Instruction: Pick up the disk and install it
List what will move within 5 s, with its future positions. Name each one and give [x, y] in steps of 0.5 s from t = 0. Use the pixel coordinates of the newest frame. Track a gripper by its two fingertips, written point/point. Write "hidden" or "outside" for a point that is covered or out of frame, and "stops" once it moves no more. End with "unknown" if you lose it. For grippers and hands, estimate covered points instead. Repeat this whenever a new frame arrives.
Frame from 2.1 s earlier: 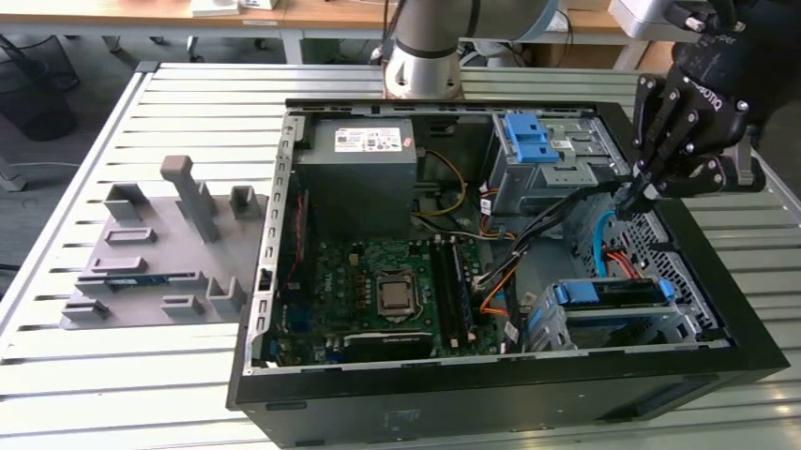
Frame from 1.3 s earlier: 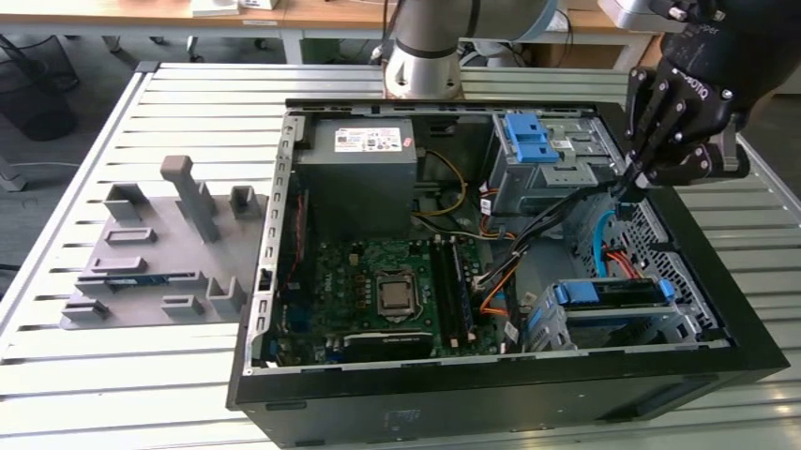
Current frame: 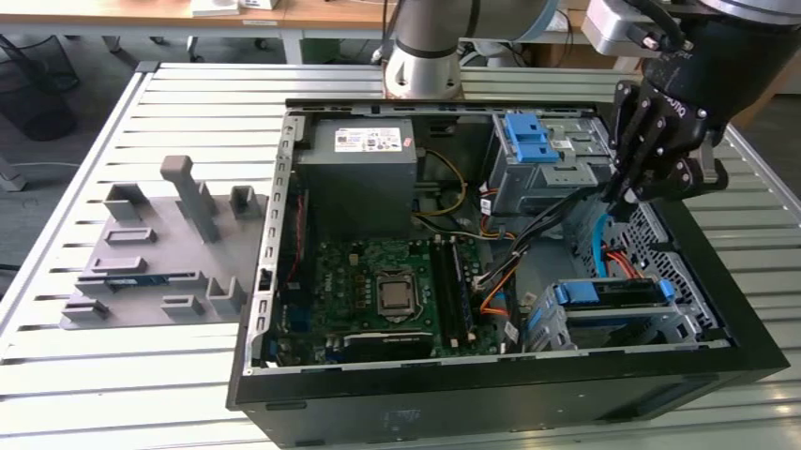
gripper: [613, 201]/[619, 212] [614, 209]/[619, 219] [613, 216]/[619, 226] [613, 223]/[617, 230] [608, 217]/[610, 222] [603, 211]/[605, 216] [605, 225]/[607, 230] [608, 242]/[610, 248] [610, 252]/[613, 257] stops

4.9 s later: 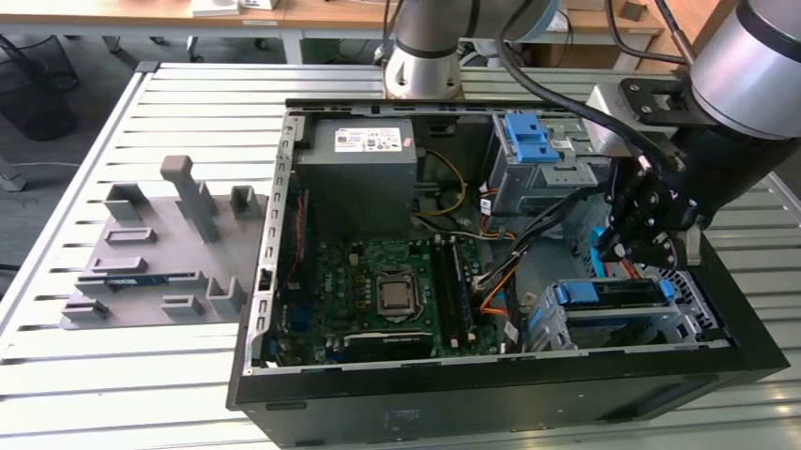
gripper: [608, 248]/[610, 254] [612, 259]/[614, 265] [614, 265]/[616, 271] [615, 268]/[617, 274] [615, 270]/[617, 276] [616, 273]/[618, 279] stops

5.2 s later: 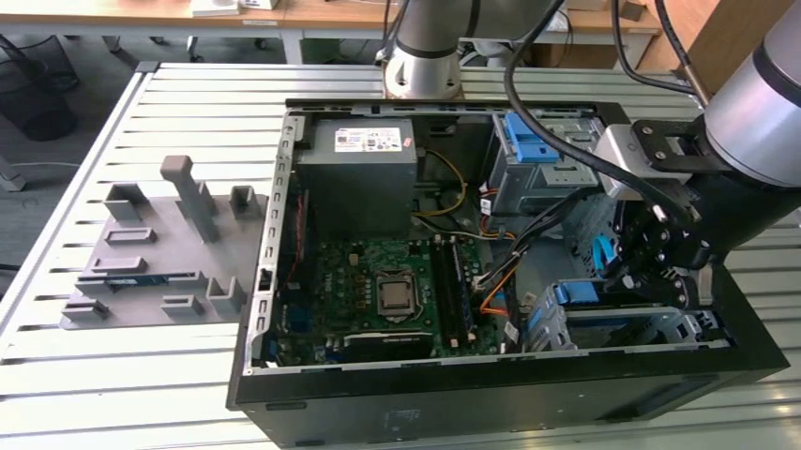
gripper: [616, 278]/[618, 284] [616, 278]/[618, 285] [615, 274]/[620, 288] [616, 273]/[621, 286] [618, 271]/[623, 284] [620, 268]/[625, 281] [623, 269]/[626, 277] [629, 273]/[629, 274] stops

